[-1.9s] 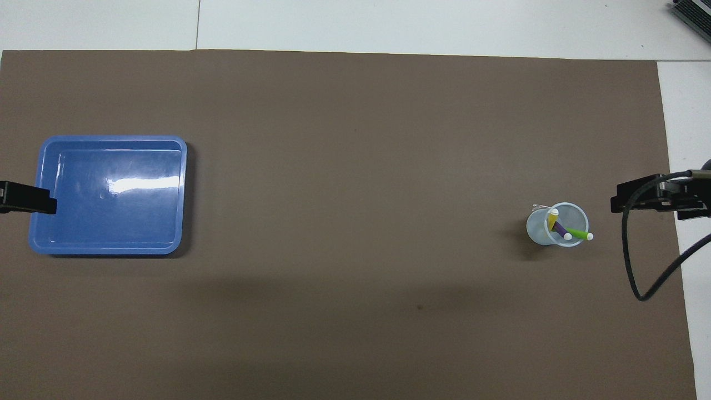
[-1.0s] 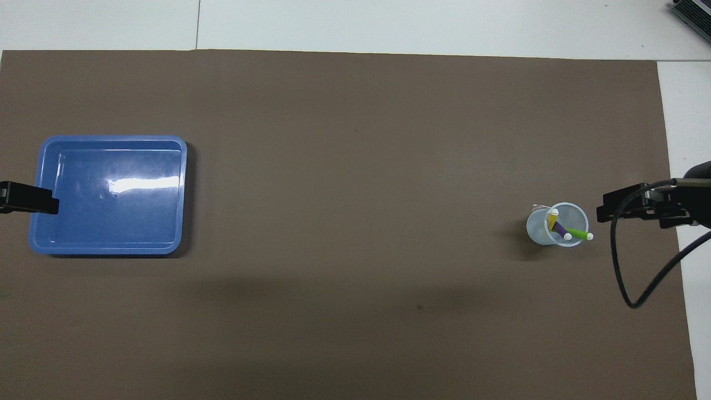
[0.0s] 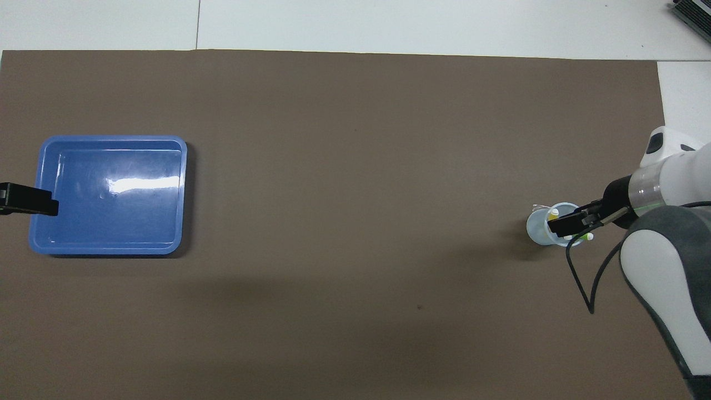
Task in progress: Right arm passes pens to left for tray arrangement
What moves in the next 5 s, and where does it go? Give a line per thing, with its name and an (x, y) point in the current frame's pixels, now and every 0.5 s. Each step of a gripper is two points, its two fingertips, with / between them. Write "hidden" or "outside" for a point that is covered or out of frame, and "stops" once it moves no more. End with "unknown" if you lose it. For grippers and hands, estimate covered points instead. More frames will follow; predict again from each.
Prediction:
yellow pen: (551, 222) (551, 222) (551, 222) (551, 222) (551, 222) (551, 222) (551, 222) (572, 208) (529, 205) (432, 206) (349, 219)
robot's left gripper: (50, 208)/outside (87, 213)/(35, 238) (113, 186)/(89, 242) (101, 188)/(97, 252) (112, 205)/(111, 269) (178, 224)/(167, 287) (182, 218)/(173, 281) (177, 218)/(177, 281) (192, 222)/(195, 285) (210, 230)/(213, 293) (256, 229)/(266, 289)
robot's right gripper: (592, 207)/(552, 226) (569, 207)/(552, 221) (563, 202)/(547, 216) (558, 206)/(543, 217) (556, 206)/(543, 216) (554, 208)/(543, 215) (551, 209)/(545, 213) (575, 185)/(568, 190) (555, 174)/(546, 178) (461, 188)/(452, 185) (365, 203)/(357, 197)

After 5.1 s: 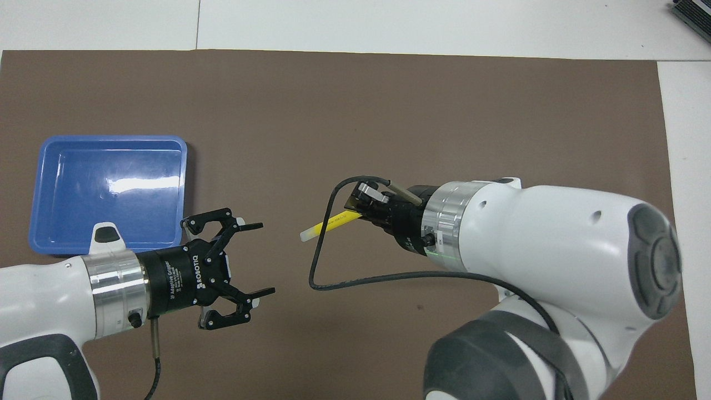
yellow pen: (334, 222) (316, 238) (311, 244) (311, 244) (311, 244) (311, 244) (311, 244) (311, 244) (311, 251) (311, 251) (315, 256)
robot's left gripper: (259, 227)/(270, 286) (293, 231)/(308, 289) (296, 227)/(314, 283) (297, 228)/(316, 282) (299, 227)/(319, 282) (307, 233)/(323, 282) (308, 234)/(324, 279) (307, 238)/(320, 274) (306, 245)/(310, 256) stops
robot's right gripper: (358, 210)/(350, 204) (339, 228)/(331, 222) (336, 234)/(328, 228) (337, 234)/(329, 228) (337, 234)/(329, 228) (337, 234)/(329, 228) (337, 234)/(329, 228) (338, 234)/(329, 228) (337, 239)/(329, 233) stops

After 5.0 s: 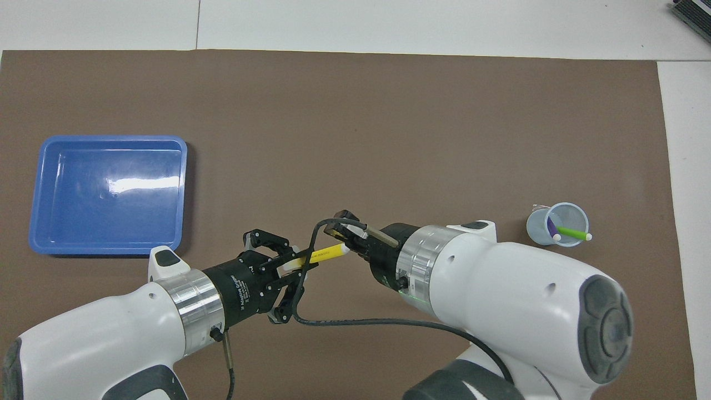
yellow pen: (315, 257) (317, 263) (255, 293) (155, 309) (108, 298) (111, 263) (128, 236) (145, 217) (151, 209) stops
purple pen: (552, 228) (552, 228) hidden (552, 228) (552, 228) (552, 228) (552, 228) (552, 228) (552, 227) (557, 221) (576, 211)
robot's left gripper: (310, 250)/(314, 261) (313, 256)/(316, 266) (253, 280)/(249, 289) (165, 293)/(156, 297) (117, 286)/(107, 286) (118, 251)/(110, 251) (132, 227)/(124, 227) (155, 208)/(148, 209) (158, 201)/(150, 201) (158, 196)/(149, 197) (170, 197)/(141, 198)
robot's right gripper: (344, 239)/(330, 229) (375, 242)/(333, 214) (461, 219)/(416, 210) (546, 198)/(500, 216) (592, 219)/(554, 231) (569, 230)/(545, 231) (559, 233)/(541, 231) (561, 233)/(551, 232) (562, 234)/(553, 234) (570, 229)/(561, 230) (602, 215)/(592, 217)

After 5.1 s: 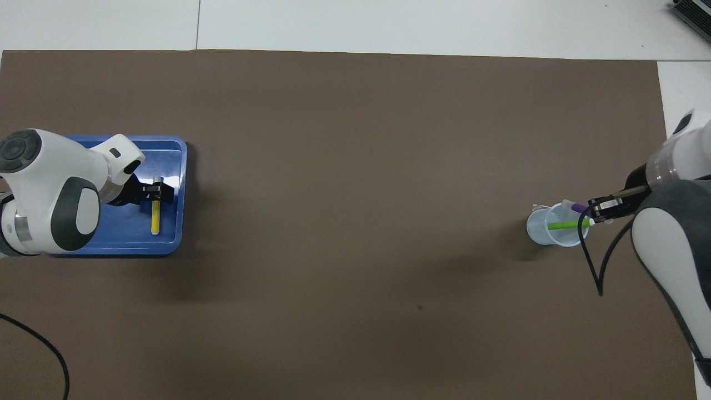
purple pen: (580, 209) (532, 206) (453, 201) (363, 205) (317, 222) (291, 238) stops
robot's left gripper: (170, 198)/(139, 199) (153, 192)/(120, 195) (153, 173)/(123, 197) (163, 152)/(150, 202) (204, 182)/(195, 233) (234, 191)/(230, 243) (268, 208)/(261, 259) (282, 221)/(278, 272) (294, 224)/(290, 269) (296, 227)/(293, 266) (298, 230)/(296, 254)
robot's right gripper: (606, 214)/(596, 216) (564, 212)/(555, 213) (481, 209)/(473, 207) (380, 216)/(371, 211) (331, 232)/(322, 227) (299, 255)/(289, 251) stops

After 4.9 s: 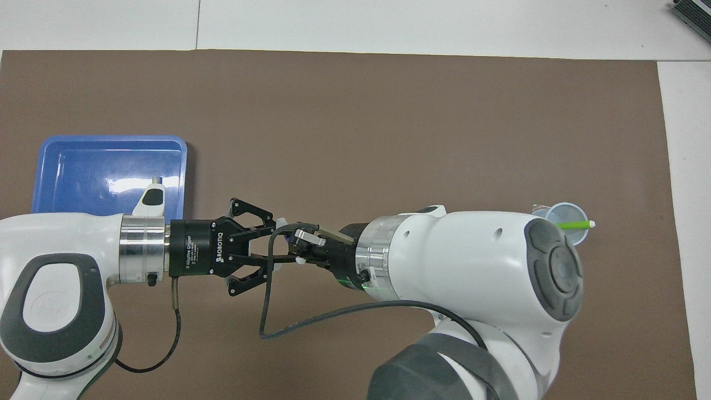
purple pen: (291, 240) (291, 240) (297, 241) (300, 244) (302, 273) (251, 296) (160, 285) (83, 255) (81, 233) (97, 220) (112, 211)
robot's left gripper: (298, 231)/(296, 256) (299, 232)/(298, 247) (303, 235)/(303, 246) (309, 239)/(308, 250) (307, 259)/(304, 269) (268, 302)/(260, 306) (166, 287)/(156, 288) (86, 260)/(76, 260) (84, 236)/(74, 236) (102, 222)/(94, 222) (118, 213)/(110, 214)
robot's right gripper: (303, 254)/(294, 250) (304, 253)/(295, 249) (311, 249)/(302, 245) (334, 247)/(301, 229) (425, 208)/(379, 201) (504, 190)/(462, 214) (554, 185)/(530, 227) (569, 184)/(567, 232) (586, 196)/(588, 240) (593, 204)/(594, 239) (588, 211)/(587, 238)

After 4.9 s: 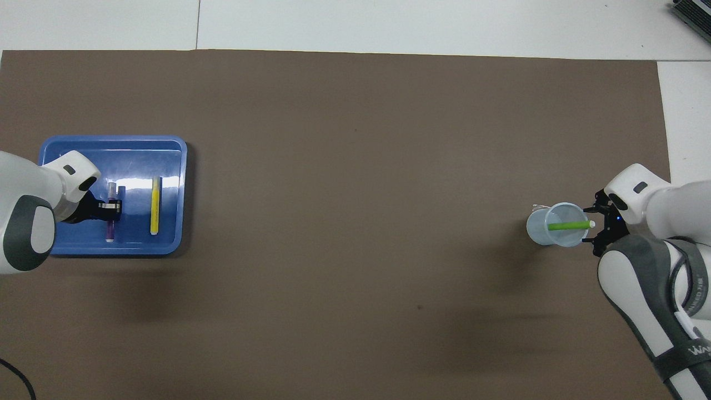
green pen: (569, 226) (569, 226) (569, 226) (567, 222) (562, 217) (486, 220) (392, 224) (319, 244) (302, 251) stops
robot's left gripper: (116, 215)/(108, 215) (119, 210)/(111, 210) (127, 209)/(101, 211) (116, 208)/(90, 211) (114, 185)/(79, 203) (130, 160)/(107, 202) (139, 141)/(133, 195) (215, 165)/(209, 218) (268, 198)/(262, 249) (298, 229)/(288, 280) (310, 236)/(303, 279)
robot's right gripper: (588, 211)/(587, 239) (586, 214)/(585, 238) (585, 222)/(584, 231) (582, 219)/(581, 226) (602, 210)/(599, 219) (511, 215)/(504, 221) (424, 226)/(416, 227) (332, 256)/(323, 257) (317, 261)/(307, 262) stops

